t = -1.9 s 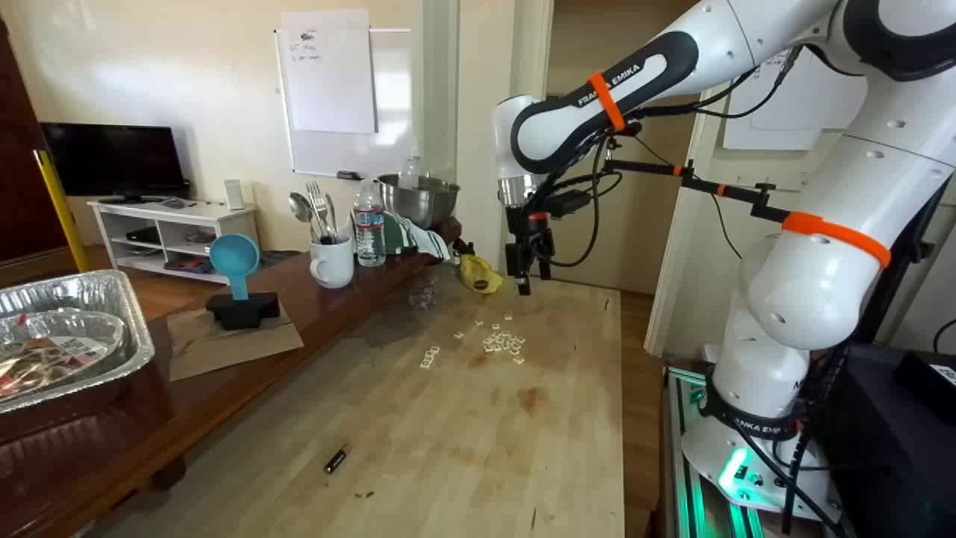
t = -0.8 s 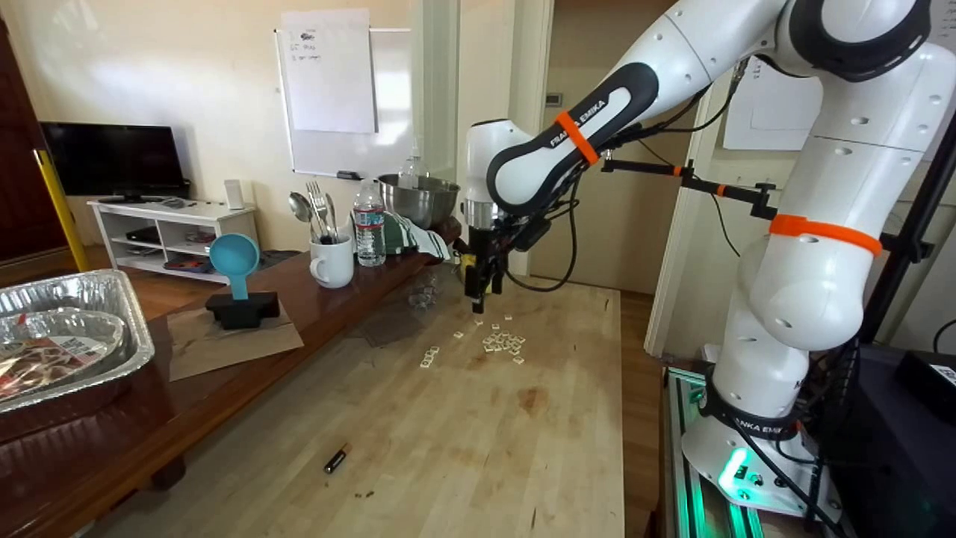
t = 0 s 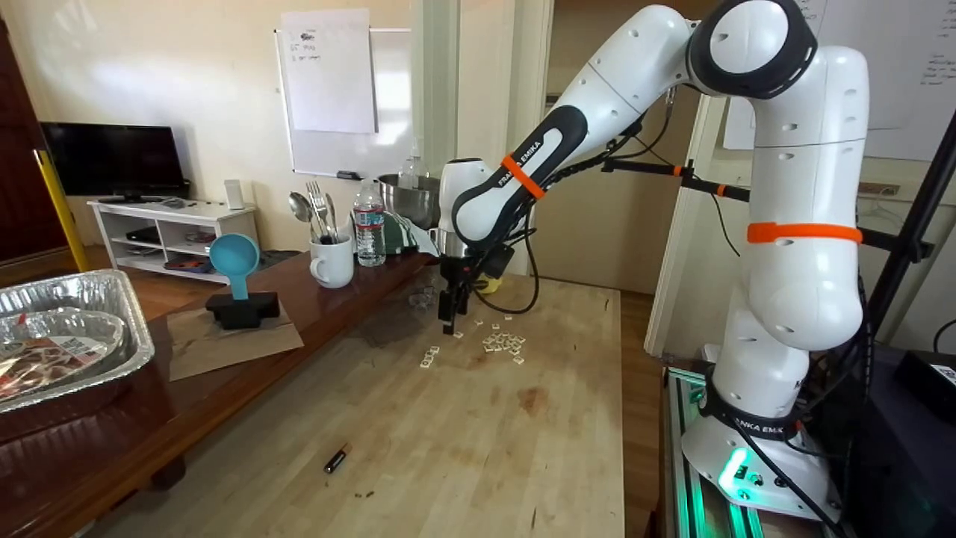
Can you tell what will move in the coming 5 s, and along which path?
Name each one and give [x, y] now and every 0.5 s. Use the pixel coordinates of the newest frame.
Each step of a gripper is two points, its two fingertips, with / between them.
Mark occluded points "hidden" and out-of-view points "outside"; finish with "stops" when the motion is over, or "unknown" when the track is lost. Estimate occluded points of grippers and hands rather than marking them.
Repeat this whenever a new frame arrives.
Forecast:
small white letter tile: [435, 350] [435, 350] [435, 350] [435, 350] [435, 350] [435, 349] [442, 346] [449, 344] stops
small white letter tile: [429, 354] [429, 354] [429, 354] [429, 354] [429, 354] [429, 354] [433, 350] [441, 345] [448, 340] [453, 336] [457, 337]
gripper: [462, 314]/[450, 333] [457, 315]/[445, 334] [445, 337]/[440, 345] [434, 344]/[434, 344] [430, 348]/[430, 349] [427, 350]/[427, 350] [432, 345]/[432, 345] [441, 340]/[441, 340] [449, 335]/[449, 335] stops

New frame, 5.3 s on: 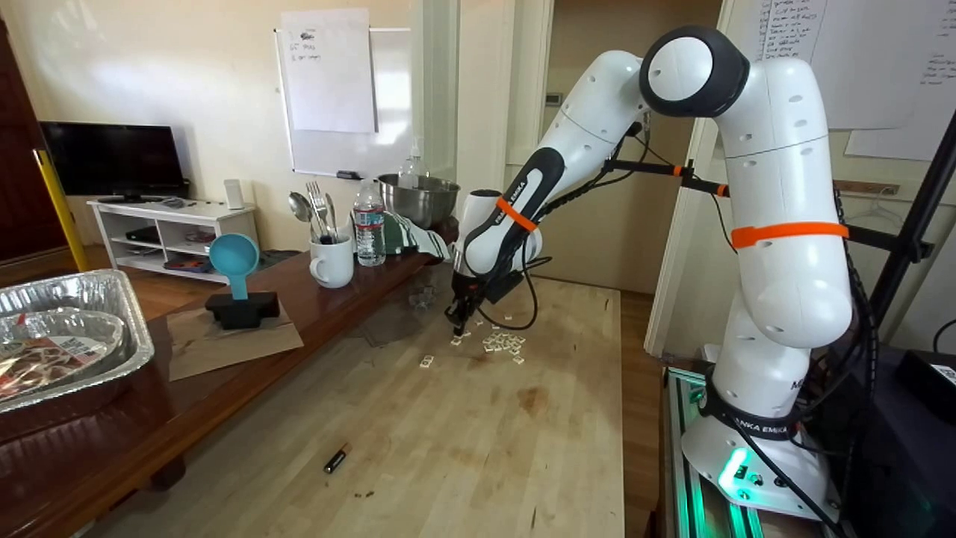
small white letter tile: [466, 335] [466, 335] [466, 335] [461, 335] [447, 337] [435, 339] [429, 345] [429, 347] [429, 351] stops
gripper: [459, 333]/[458, 334] [461, 327]/[461, 327] [465, 326]/[465, 327] [466, 330]/[465, 330] [452, 327]/[452, 328] [434, 336]/[434, 336] [430, 340]/[430, 340] [430, 342]/[430, 343] [430, 346]/[430, 346] stops

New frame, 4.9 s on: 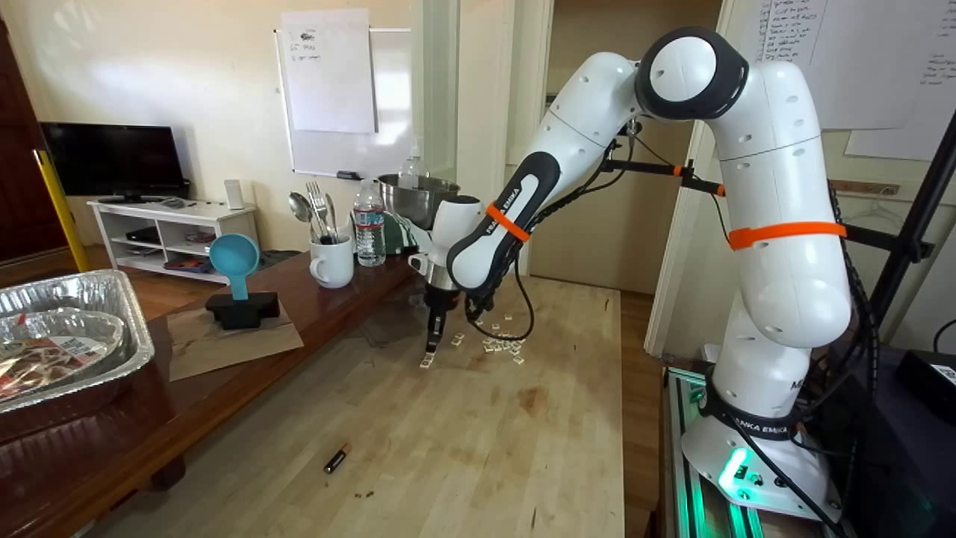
gripper: [431, 350]/[431, 350] [431, 351]/[431, 351] [431, 351]/[431, 352] [431, 351]/[431, 352] [432, 352]/[432, 352] [434, 353]/[434, 353] [434, 353]/[434, 353] [434, 353]/[434, 354] [439, 347]/[439, 347] [462, 345]/[462, 345] [477, 348]/[477, 349]

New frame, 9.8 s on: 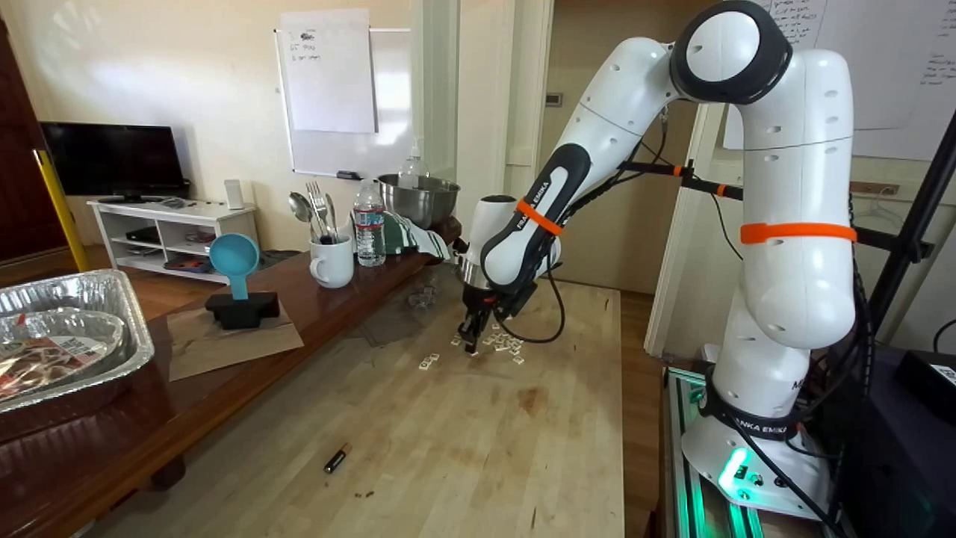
small white letter tile: [474, 354] [466, 352] [458, 350] [451, 351] [445, 352] stops
gripper: [470, 351]/[470, 351] [464, 350]/[463, 350] [455, 347]/[455, 347] [447, 349]/[447, 349] [442, 350]/[442, 350] [438, 350]/[438, 350] [429, 344]/[429, 344] [430, 348]/[430, 348] stops

